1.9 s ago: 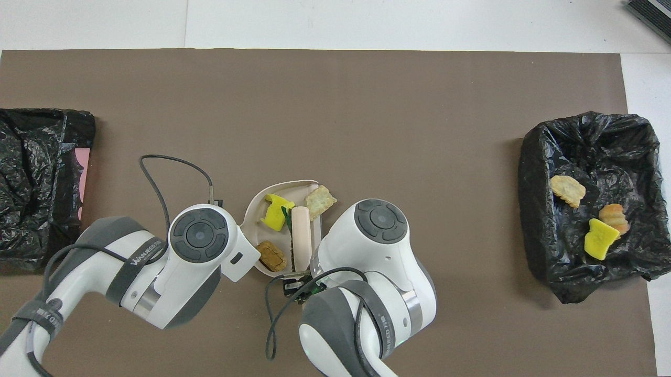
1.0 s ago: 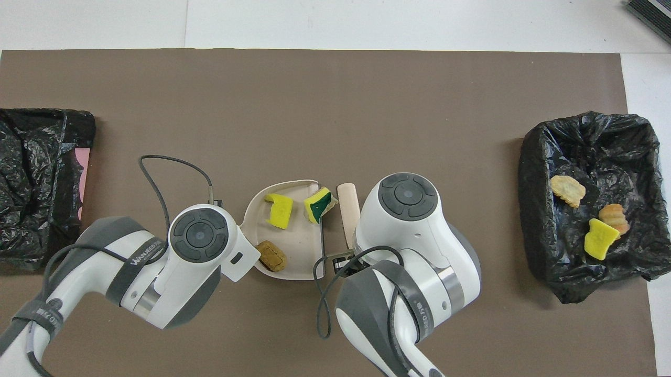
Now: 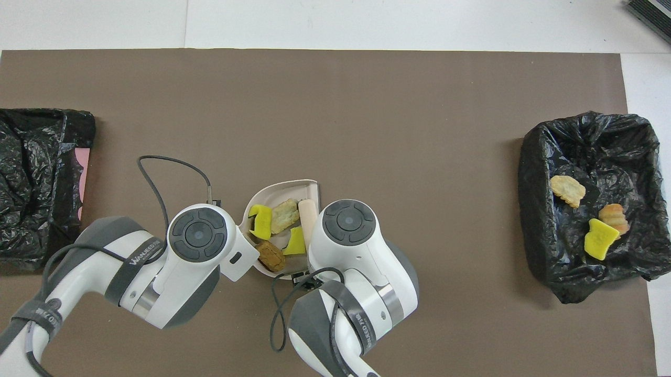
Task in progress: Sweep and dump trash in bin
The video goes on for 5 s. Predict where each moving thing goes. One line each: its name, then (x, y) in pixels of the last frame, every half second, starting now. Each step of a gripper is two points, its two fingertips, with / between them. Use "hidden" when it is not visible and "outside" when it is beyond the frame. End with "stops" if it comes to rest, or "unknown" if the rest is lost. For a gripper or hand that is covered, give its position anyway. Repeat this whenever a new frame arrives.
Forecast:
beige dustpan: (268, 229) (265, 228) (261, 227) (260, 224) (258, 217) (256, 217) (224, 202) (156, 190) (58, 184) (4, 178) (2, 204)
beige hand brush: (317, 266) (320, 272) (334, 265) (323, 269) (300, 287) (302, 313) (316, 326) (303, 331) (301, 323) (298, 302) (299, 298)
notched yellow sponge piece: (260, 221) (255, 222) (253, 221) (255, 215) (257, 204) (256, 202) (220, 185) (146, 174) (45, 173) hidden hidden
yellow-green sponge wedge: (296, 242) (295, 247) (308, 237) (300, 236) (284, 235) (286, 233) (252, 218) (182, 210) (92, 207) (12, 201) hidden
pale bread piece: (284, 216) (278, 219) (276, 218) (277, 211) (281, 198) (282, 200) (248, 184) (178, 172) (81, 166) (2, 153) hidden
brown nugget: (270, 256) (267, 255) (266, 253) (265, 248) (261, 237) (257, 236) (218, 220) (147, 213) (56, 214) hidden hidden
robot's left gripper: (216, 239)/(216, 226) (215, 239)/(214, 226) (211, 243)/(209, 221) (210, 242)/(206, 221) (211, 237)/(209, 223) (210, 234)/(208, 221) (164, 210)/(163, 196) (80, 206)/(78, 190) outside outside outside
robot's right gripper: (328, 284)/(317, 287) (333, 291)/(322, 294) (350, 282)/(339, 284) (329, 289)/(318, 290) (309, 315)/(297, 317) (316, 351)/(303, 353) (333, 356)/(321, 357) (310, 360)/(299, 360) (308, 346)/(297, 347) (303, 322)/(293, 322) (305, 317)/(294, 317)

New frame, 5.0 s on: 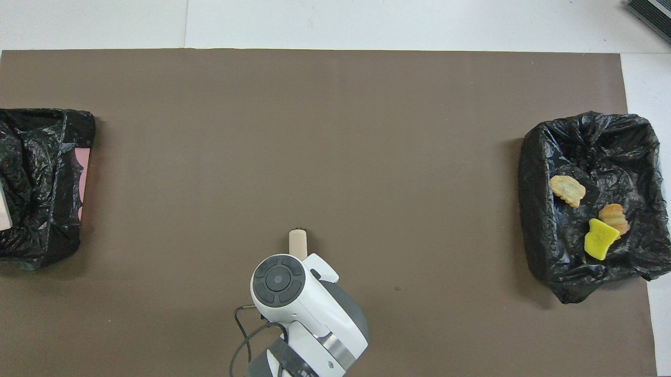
beige dustpan: (2, 205) hidden hidden hidden hidden (4, 197) (57, 161) (138, 133) (227, 122) (259, 124) (280, 131)
robot's left gripper: outside outside outside outside outside outside outside (88, 186)/(75, 177) (209, 174)/(195, 171) (258, 171)/(244, 170) (283, 175)/(269, 175)
robot's right gripper: (305, 317)/(294, 318) (311, 316)/(281, 318) (336, 287)/(292, 293) (405, 237)/(358, 247) (477, 188)/(429, 197) (538, 168)/(486, 174) (598, 162)/(544, 165) (612, 167)/(555, 170) (611, 176)/(556, 176) stops

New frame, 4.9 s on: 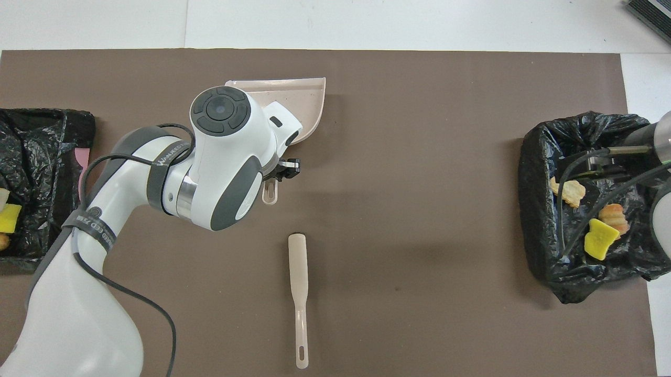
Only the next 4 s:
beige dustpan: (276, 130) (292, 135) (292, 145) stops
robot's left gripper: (278, 175)/(264, 176) (296, 180)/(282, 180) (299, 185)/(276, 185) (284, 173)/(243, 174) (197, 164)/(149, 159) (108, 159)/(51, 154) (22, 171)/outside (10, 164)/outside (0, 175)/outside

